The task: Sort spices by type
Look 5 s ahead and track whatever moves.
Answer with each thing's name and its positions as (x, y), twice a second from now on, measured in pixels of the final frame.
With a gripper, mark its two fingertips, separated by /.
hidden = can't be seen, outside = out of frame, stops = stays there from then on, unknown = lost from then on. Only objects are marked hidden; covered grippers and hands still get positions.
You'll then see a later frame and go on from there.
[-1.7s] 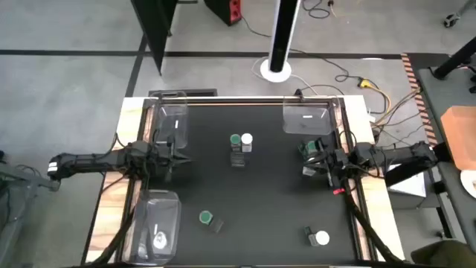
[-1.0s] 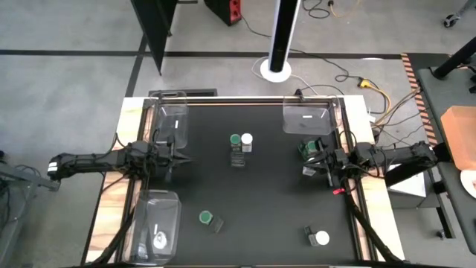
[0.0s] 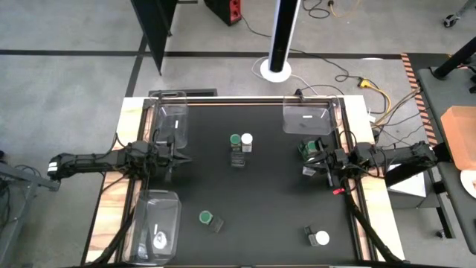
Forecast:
left gripper: (192, 159)/(192, 160) (192, 159)/(192, 160) (191, 159)/(191, 160) (191, 157)/(191, 159) (190, 153)/(190, 155) (190, 147)/(190, 149) stops
right gripper: (303, 163)/(303, 165) (303, 163)/(303, 165) (303, 163)/(303, 165) (302, 162)/(302, 164) (301, 157)/(301, 160) (298, 149)/(299, 153) (298, 149)/(300, 155) (299, 150)/(301, 157) (299, 150)/(303, 159) (295, 160)/(308, 159) (300, 154)/(316, 150)

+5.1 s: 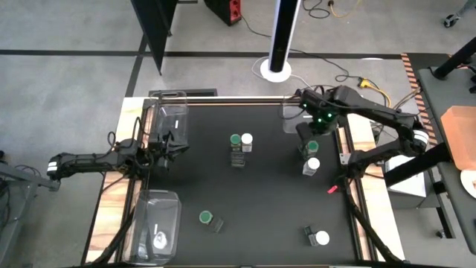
green-capped spice bottle: (309, 151) (309, 151) (310, 151) (311, 150) (312, 149) (314, 147) (309, 135) (297, 110) (304, 106) (309, 106) (308, 112)
right gripper: (301, 151)/(318, 147) (303, 157)/(319, 152) (305, 158)/(320, 150) (306, 156)/(318, 150) (307, 154)/(318, 148) (308, 151)/(320, 146) (304, 137)/(315, 133) (292, 114)/(304, 110) (299, 109)/(311, 106) (304, 109)/(315, 106) (303, 115)/(314, 112)

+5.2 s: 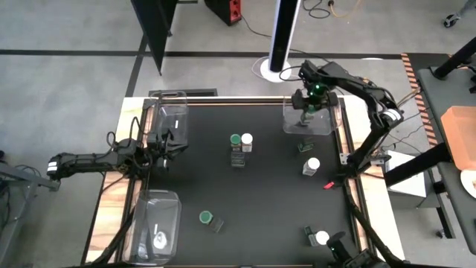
left gripper: (188, 145)/(188, 147) (188, 145)/(188, 147) (188, 145)/(188, 147) (188, 145)/(188, 147) (188, 145)/(188, 147) (189, 145)/(189, 147) (190, 146)/(190, 148) (194, 146)/(194, 148) (213, 153)/(213, 156) (222, 162)/(223, 167) (237, 153)/(237, 166)
right gripper: (303, 117)/(314, 114) (300, 117)/(312, 115) (300, 117)/(312, 115) (298, 117)/(315, 114) (296, 118)/(315, 116) (293, 121)/(311, 120) (281, 141)/(285, 153) (280, 155)/(282, 169) (280, 162)/(282, 176) (286, 167)/(287, 182) (286, 167)/(288, 182)

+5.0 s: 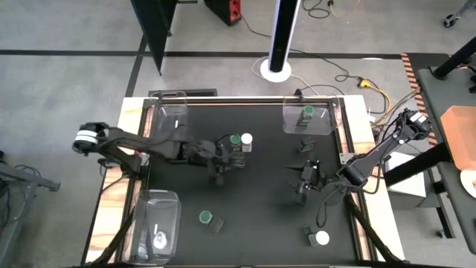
small dark spice jar: (237, 160) (237, 160) (238, 160) (238, 159) (239, 165) (224, 189) (191, 196) (175, 215) hidden hidden hidden
left gripper: (237, 153)/(237, 166) (240, 151)/(241, 165) (242, 152)/(242, 164) (242, 153)/(242, 163) (241, 158)/(241, 168) (227, 184)/(224, 194) (193, 190)/(189, 201) (176, 210)/(170, 220) (167, 222)/(160, 230) (160, 227)/(152, 234) (161, 228)/(152, 234)
right gripper: (286, 167)/(288, 182) (286, 167)/(288, 182) (286, 167)/(288, 182) (286, 167)/(288, 182) (286, 167)/(288, 182) (286, 166)/(288, 182) (286, 163)/(287, 180) (284, 164)/(284, 181) (279, 167)/(281, 183) (274, 171)/(277, 186) (273, 175)/(276, 188)

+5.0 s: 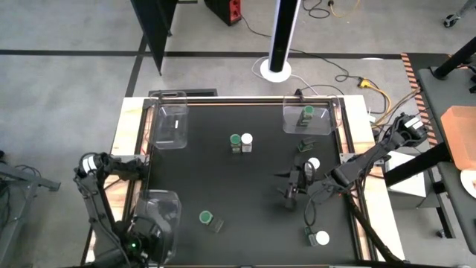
left gripper: (161, 228)/(152, 234) (162, 227)/(152, 233) (163, 228)/(153, 234) (164, 230)/(154, 235) (165, 229)/(153, 235) (169, 221)/(154, 228) (177, 211)/(165, 219) (185, 202)/(182, 212) (193, 194)/(198, 205) (199, 188)/(205, 197) (202, 189)/(206, 197)
right gripper: (273, 175)/(276, 188) (273, 175)/(276, 188) (273, 175)/(276, 188) (273, 175)/(276, 188) (273, 175)/(275, 188) (269, 173)/(269, 185) (262, 178)/(261, 187) (255, 187)/(255, 194) (248, 197)/(249, 200) (242, 195)/(244, 199) (241, 185)/(242, 188)

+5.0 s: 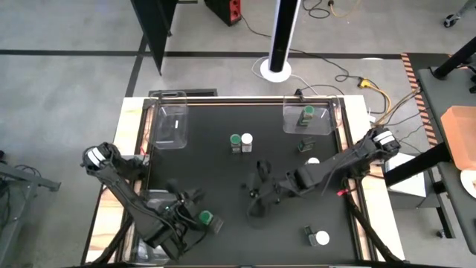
left gripper: (202, 189)/(206, 197) (196, 198)/(205, 206) (177, 204)/(183, 213) (166, 207)/(171, 216) (166, 206)/(171, 215) (169, 204)/(174, 213) (176, 203)/(183, 210) (183, 201)/(192, 207) (185, 181)/(188, 185) (187, 167)/(189, 170) (188, 167)/(190, 171)
right gripper: (241, 185)/(242, 188) (250, 172)/(251, 176) (257, 175)/(257, 179) (259, 177)/(260, 181) (259, 176)/(260, 180) (260, 175)/(261, 179) (262, 173)/(264, 178) (264, 171)/(266, 177) (279, 162)/(286, 164) (291, 156)/(297, 154) (283, 155)/(289, 153)

